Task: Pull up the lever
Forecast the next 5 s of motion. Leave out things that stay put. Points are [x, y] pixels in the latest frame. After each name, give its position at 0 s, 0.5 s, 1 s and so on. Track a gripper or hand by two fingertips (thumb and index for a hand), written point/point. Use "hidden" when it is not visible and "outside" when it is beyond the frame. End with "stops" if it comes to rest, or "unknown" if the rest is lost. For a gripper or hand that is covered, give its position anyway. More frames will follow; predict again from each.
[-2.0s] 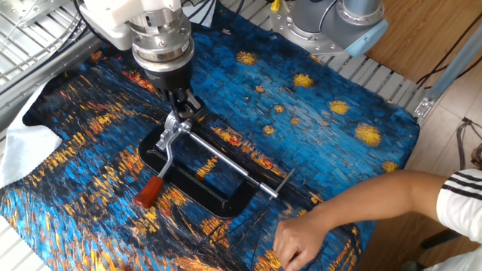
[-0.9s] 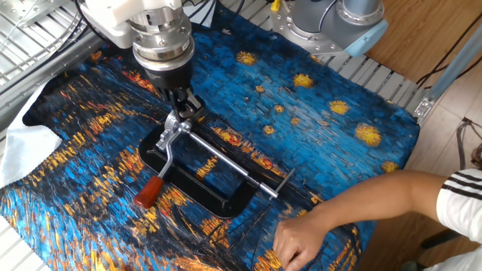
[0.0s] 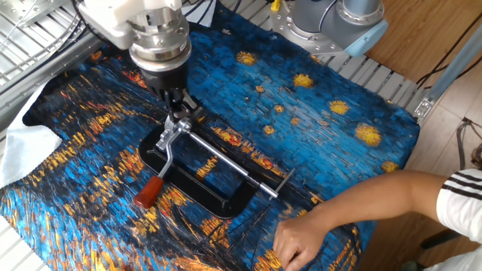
robot gripper: [175, 123]/[186, 119] [160, 151]/[169, 147] [158, 164]/[167, 159] [157, 169]/[166, 164] [153, 178]/[162, 174] [148, 192]/[157, 189] [144, 202]/[154, 199] [142, 208]/[155, 203] stops
human hand: [288, 269]/[284, 264] [288, 269]/[284, 264] [288, 269]/[284, 264] [288, 269]/[284, 264] [288, 269]/[284, 264] [288, 269]/[284, 264] [288, 269]/[284, 264] [288, 269]/[284, 264] [288, 269]/[284, 264] [314, 269]/[304, 259] [331, 268]/[317, 256]

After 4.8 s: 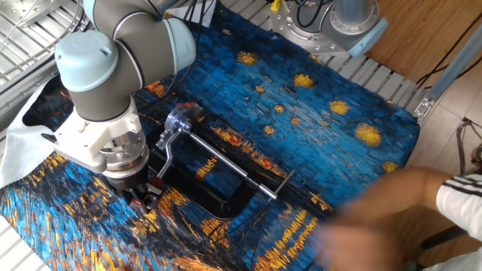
metal lever with red handle: [166, 154] [166, 153] [166, 150] [167, 144] [168, 139] [168, 136] [169, 133] [171, 129] stops
black C-clamp: [209, 172] [209, 172] [209, 169] [210, 167] [210, 164] [210, 163] [212, 161] [213, 159] stops
robot gripper: [143, 211]/[154, 205] [143, 210]/[154, 205] [142, 204]/[152, 199] [139, 194]/[151, 188] [137, 183]/[150, 177] [136, 176]/[149, 169] [139, 169]/[151, 163] [142, 163]/[154, 157] [145, 158]/[158, 152] stops
human hand: [331, 268]/[317, 256] outside outside outside [258, 190]/[236, 176] [258, 190]/[236, 176] [260, 189]/[237, 176] [262, 188]/[239, 175] stops

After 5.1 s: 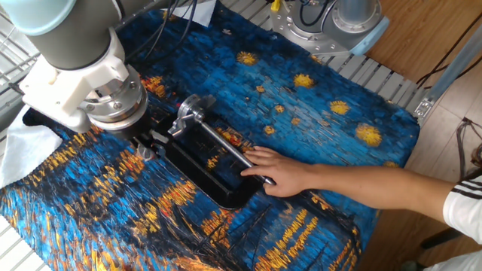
metal lever with red handle: [172, 127] [171, 129] [168, 139] stops
robot gripper: [148, 160]/[160, 154] [147, 163]/[160, 157] [145, 176]/[157, 170] [143, 177]/[160, 173] [146, 164]/[164, 159] [154, 148]/[170, 142] [156, 144]/[171, 138] [156, 143]/[171, 137] [156, 142]/[170, 136] [151, 145]/[166, 139] [144, 151]/[160, 146]

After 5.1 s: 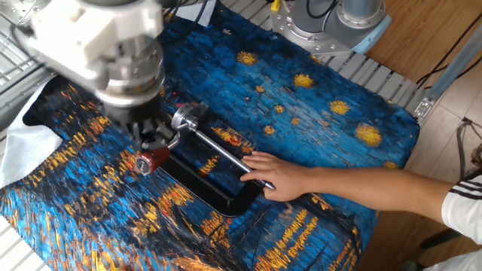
metal lever with red handle: [168, 139] [168, 139] [168, 139] [168, 139] [168, 139] [168, 139] [169, 137] [171, 134] [174, 129] [178, 124] [183, 118]
robot gripper: [142, 152]/[159, 147] [127, 183]/[144, 178] [119, 197]/[138, 192] [125, 193]/[142, 192] [135, 185]/[149, 189] [144, 176]/[155, 186] [148, 170]/[159, 181] [151, 163]/[162, 174] [157, 152]/[167, 163] [164, 139]/[173, 150] [171, 124]/[180, 135]

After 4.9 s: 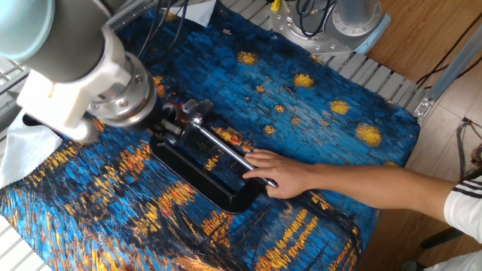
metal lever with red handle: [182, 119] [187, 112] [190, 109] [192, 107] [194, 105] [195, 104] [195, 103] stops
robot gripper: [169, 128]/[178, 139] [178, 108]/[187, 118] [185, 98]/[194, 109] [190, 92]/[199, 103] [194, 88]/[202, 98] [196, 86]/[204, 96] [197, 84]/[206, 94] [199, 83]/[208, 93] [201, 82]/[209, 92] [202, 82]/[210, 92] [198, 84]/[207, 94]

